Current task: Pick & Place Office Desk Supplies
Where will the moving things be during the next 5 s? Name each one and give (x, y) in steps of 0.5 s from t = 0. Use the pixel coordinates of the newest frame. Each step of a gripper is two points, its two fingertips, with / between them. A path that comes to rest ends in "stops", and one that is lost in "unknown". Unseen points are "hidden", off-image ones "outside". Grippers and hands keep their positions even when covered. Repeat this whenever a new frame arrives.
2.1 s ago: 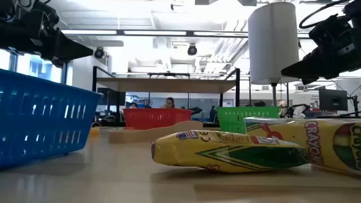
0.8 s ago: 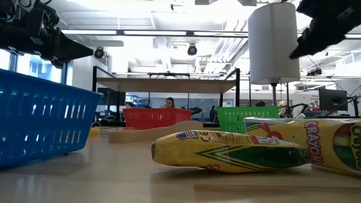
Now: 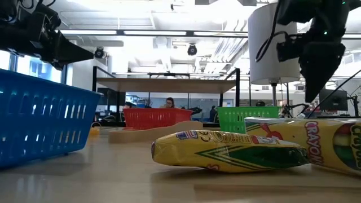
large tan rubber band: hidden hidden hidden hidden hidden hidden (320, 94) (320, 77) (318, 34) (244, 24) (226, 36)
robot's left gripper: (93, 56)/(93, 56) (93, 64)/(93, 64) (93, 64)/(93, 64) (93, 64)/(93, 64) (93, 64)/(93, 64) (93, 64)/(93, 64) (94, 61)/(94, 61) (96, 45)/(95, 42) (98, 10)/(92, 4) outside (119, 5)/outside
robot's right gripper: (308, 102)/(307, 103) (306, 120)/(302, 117) (293, 122)/(287, 118) (293, 133)/(287, 129) (294, 137)/(292, 136) (305, 131)/(305, 131) (321, 88)/(321, 88) (320, 49)/(320, 49) outside outside outside

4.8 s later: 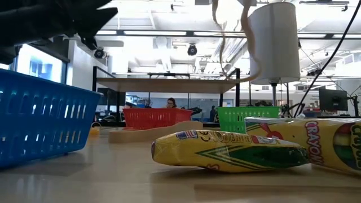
large tan rubber band: (237, 35) (209, 37) (184, 36) (160, 34) (152, 32) (152, 28) (148, 29) (153, 36) (151, 41) (148, 45) (147, 49)
robot's left gripper: (116, 8)/outside (133, 7)/outside (141, 13)/outside (141, 16)/outside (144, 23)/(137, 8) (144, 27)/(139, 13) (144, 23)/(137, 9) (145, 22)/(139, 7) (145, 21)/(142, 12) (145, 20)/(144, 20) (145, 24)/(145, 24)
robot's right gripper: outside outside outside outside outside outside outside outside outside (143, 4)/(143, 4) (154, 17)/(155, 18)

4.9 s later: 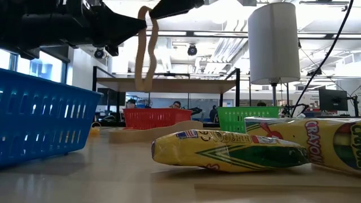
large tan rubber band: (146, 49) (149, 48) (136, 29) (109, 3) (89, 13) (60, 29) (48, 30) (41, 33) (33, 46) (23, 59) hidden
robot's left gripper: (145, 24)/(145, 24) (157, 34)/(157, 34) (150, 0)/(150, 0) outside outside outside outside outside outside outside outside
robot's right gripper: (151, 15)/(152, 17) (187, 28)/(189, 24) (248, 27)/(248, 21) (284, 7)/(283, 4) outside outside outside outside stops

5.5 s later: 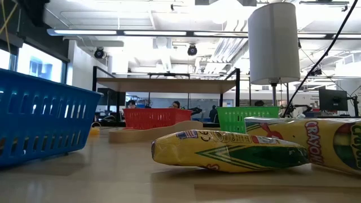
robot's left gripper: (41, 28)/(42, 21) (58, 42)/(59, 41) (65, 44)/(64, 42) (46, 53)/(50, 52) (27, 92)/(33, 92) (11, 112)/(22, 114) (9, 116)/(18, 119) (16, 124)/(21, 128) (10, 125)/(15, 129) outside/(4, 137) (4, 136)/(5, 136)
robot's right gripper: outside outside (280, 0)/outside outside outside outside stops

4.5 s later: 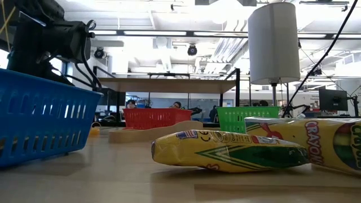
orange spiral hair tie: hidden hidden hidden (66, 72) (117, 31) (135, 19) (145, 16) (163, 14) (178, 17) (190, 22) (202, 27)
robot's left gripper: outside/(4, 137) (4, 136)/(5, 136) (34, 127)/(35, 128) (71, 81)/(71, 81) (137, 22)/(137, 22) (153, 3)/(153, 2) (153, 8)/(154, 8) outside (205, 8)/(205, 7) (208, 9)/(209, 8) (208, 10)/(209, 9)
robot's right gripper: outside outside outside outside outside (198, 14)/(206, 12) (210, 36)/(211, 28) (220, 28)/(219, 30) (203, 29)/(204, 37) (192, 29)/(197, 37) (195, 29)/(197, 32)

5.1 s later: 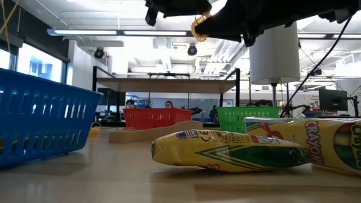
orange spiral hair tie: (202, 27) (203, 29) (207, 42) (220, 66) (232, 89) (243, 108) hidden hidden hidden hidden hidden
robot's left gripper: (208, 10)/(209, 9) (208, 10)/(213, 5) (194, 5)/outside (170, 8)/(174, 1) (173, 15)/outside (170, 22)/(165, 4) (167, 27)/(162, 9) (166, 28)/(160, 12) stops
robot's right gripper: (196, 30)/(196, 31) (196, 31)/(196, 32) (204, 44)/(205, 44) (234, 64)/(235, 64) (242, 94)/(243, 94) (245, 114)/(249, 115) (228, 88)/(235, 92) (271, 68)/(258, 81) (331, 48)/(301, 75) (302, 41)/(273, 69) (308, 29)/(274, 59)

